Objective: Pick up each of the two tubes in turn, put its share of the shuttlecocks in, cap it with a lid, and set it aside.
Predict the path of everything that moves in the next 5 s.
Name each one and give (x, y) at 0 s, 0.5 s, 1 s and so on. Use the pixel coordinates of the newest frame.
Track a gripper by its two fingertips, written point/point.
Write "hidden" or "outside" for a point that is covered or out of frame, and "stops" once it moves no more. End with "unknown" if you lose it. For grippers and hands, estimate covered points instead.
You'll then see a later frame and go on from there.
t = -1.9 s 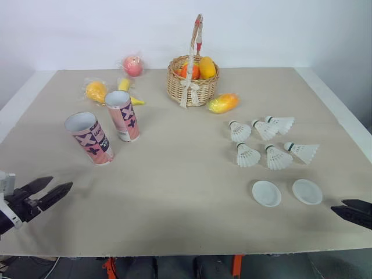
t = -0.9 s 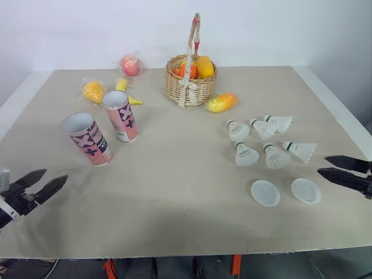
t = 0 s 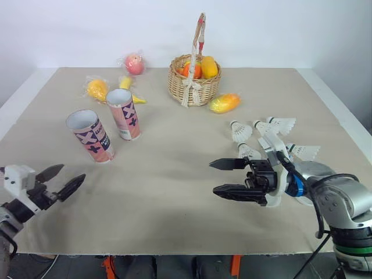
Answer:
pink patterned tube: (90, 139) (94, 136) (97, 133) (96, 139) (120, 155) (141, 166) (146, 168) (149, 170) (151, 173) stops
white feather shuttlecock: (247, 155) (247, 155) (247, 155) (247, 155) (251, 156) (254, 156) (254, 156) (254, 156) (251, 157) (233, 160) (216, 163)
white feather shuttlecock: (239, 131) (239, 131) (239, 131) (239, 131) (244, 132) (247, 133) stops
white feather shuttlecock: (277, 157) (277, 157) (277, 157) (277, 157) (282, 158) (285, 159) stops
round white plastic lid: (266, 193) (266, 193) (266, 193) (266, 193) (270, 195) (273, 196) (273, 196) (273, 196) (273, 196) (272, 195) (271, 194)
left gripper: (64, 164)/(85, 174) (80, 154)/(102, 163) (97, 143)/(119, 153) (98, 146)/(119, 157) (118, 161)/(128, 176) (136, 172)/(137, 189) (139, 174)/(140, 191) (141, 177)/(142, 195) stops
right gripper: (209, 164)/(213, 191) (208, 162)/(211, 189) (207, 159)/(209, 188) (208, 160)/(210, 189) (230, 156)/(226, 182) (249, 154)/(236, 173) (253, 159)/(232, 169) (255, 161)/(230, 164) (253, 158)/(230, 160) (238, 164)/(224, 166) (222, 170)/(217, 173)

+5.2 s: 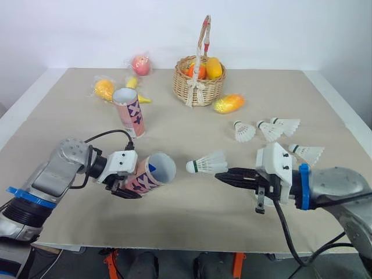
white feather shuttlecock: (209, 164) (190, 159) (168, 164) (157, 169) (156, 170) (155, 170) (155, 170) (155, 171) (156, 171) hidden hidden
white feather shuttlecock: (247, 133) (247, 133) hidden hidden hidden (243, 130) (239, 127) (210, 134) (191, 148) (173, 162) (165, 166)
right gripper: (216, 173)/(214, 176) (200, 166)/(197, 170) (178, 154)/(181, 179) (190, 145)/(189, 173) (227, 139)/(213, 152) (247, 134)/(230, 137) (241, 131)/(235, 132) (210, 141)/(209, 144) (194, 156)/(192, 160) (177, 169)/(175, 173) (222, 156)/(213, 162)

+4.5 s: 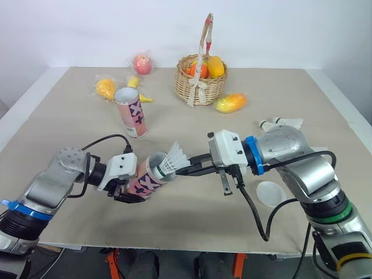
pink patterned tube: (152, 176) (152, 175) (154, 174) (154, 174) (154, 174) (154, 174) (154, 175) (154, 175) (154, 175) (154, 175) (163, 173)
white feather shuttlecock: (173, 162) (165, 166) (162, 168) (163, 168) (162, 168) (162, 168) (162, 168) (162, 168) (162, 168) hidden hidden
white feather shuttlecock: hidden hidden (274, 158) (271, 157) (271, 156) (270, 150) (249, 151) (215, 157) (182, 163) (167, 166) (171, 166)
left gripper: (144, 183)/(146, 200) (145, 183)/(147, 200) (147, 182)/(149, 199) (148, 182)/(149, 199) (147, 182)/(149, 199) (147, 182)/(148, 200) (147, 182)/(148, 200) (147, 182)/(149, 200) (148, 182)/(149, 200) (148, 183)/(149, 200) (156, 180)/(157, 198)
right gripper: (177, 169)/(175, 173) (222, 156)/(213, 162) (254, 150)/(241, 156) (259, 157)/(243, 160) (265, 154)/(252, 155) (270, 153)/(263, 154) (253, 156)/(250, 158) (223, 163)/(221, 165) (193, 169)/(191, 173) (175, 141)/(182, 169) (179, 137)/(183, 155)

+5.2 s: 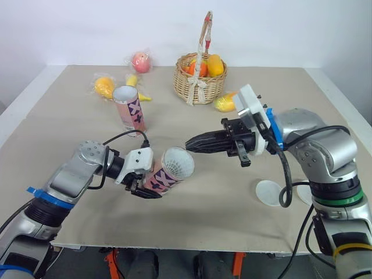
pink patterned tube: (169, 171) (170, 173) (164, 171) (163, 169) (172, 166) (181, 164) (183, 168) (185, 170) (184, 167) (183, 164) (183, 164)
white feather shuttlecock: (177, 164) (177, 166) hidden hidden (177, 157) (182, 153) (183, 159) (185, 161) (185, 158) (183, 154) (183, 154)
round white plastic lid: (271, 193) (271, 193) (266, 190) (266, 189) (269, 191) (269, 191) (269, 191) (272, 185) (279, 179) (281, 184) (281, 184)
left gripper: (161, 179)/(162, 196) (162, 180)/(163, 198) (158, 178)/(160, 196) (158, 176)/(160, 194) (170, 174)/(172, 193) (185, 173)/(189, 193) (189, 174)/(193, 194) (191, 175)/(195, 194) (191, 173)/(195, 192) (191, 170)/(195, 188) (191, 170)/(195, 188)
right gripper: (185, 144)/(185, 148) (169, 167)/(171, 170) (161, 169)/(163, 172) (173, 153)/(175, 155) (211, 142)/(212, 145) (252, 153)/(254, 164) (262, 158)/(266, 183) (266, 166)/(269, 182) (265, 169)/(267, 173) (259, 165)/(261, 173) (264, 155)/(267, 173)

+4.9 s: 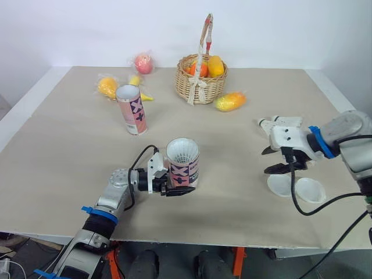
round white plastic lid: (281, 184) (281, 184) (280, 183) (257, 167) (218, 157) (190, 149) (185, 147) (184, 148) (183, 149) stops
right gripper: (261, 153)/(264, 171) (276, 163)/(278, 179) (276, 170)/(276, 177) (252, 152)/(252, 157) (212, 140)/(212, 144) (184, 134)/(185, 139) (179, 134)/(181, 138) (179, 135)/(180, 139) (179, 136)/(181, 141) (179, 138)/(181, 142) (178, 152)/(180, 155)

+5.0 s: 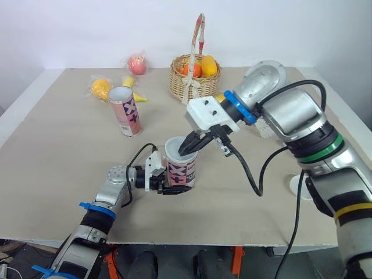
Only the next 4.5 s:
pink patterned tube: (181, 163) (179, 163) (180, 163) (182, 165) (185, 169) (183, 171) (183, 171) (179, 171) (196, 154) (326, 116)
round white plastic lid: (181, 149) (179, 150) (179, 149) (183, 153) (186, 155) (183, 158) (183, 158) (179, 156) (198, 136) hidden
left gripper: (189, 169)/(192, 188) (187, 169)/(191, 187) (189, 169)/(192, 188) (190, 170)/(194, 191) (185, 168)/(188, 195) (159, 168)/(160, 196) (142, 155)/(145, 186) (141, 149)/(146, 181) (167, 127)/(174, 158) (205, 120)/(211, 149)
right gripper: (178, 152)/(180, 155) (173, 150)/(175, 153) (184, 142)/(186, 146) (222, 143)/(221, 157) (230, 168)/(228, 193) (214, 170)/(212, 196) (192, 171)/(188, 197) (179, 170)/(174, 196) (192, 159)/(187, 177) (316, 118)/(308, 127)

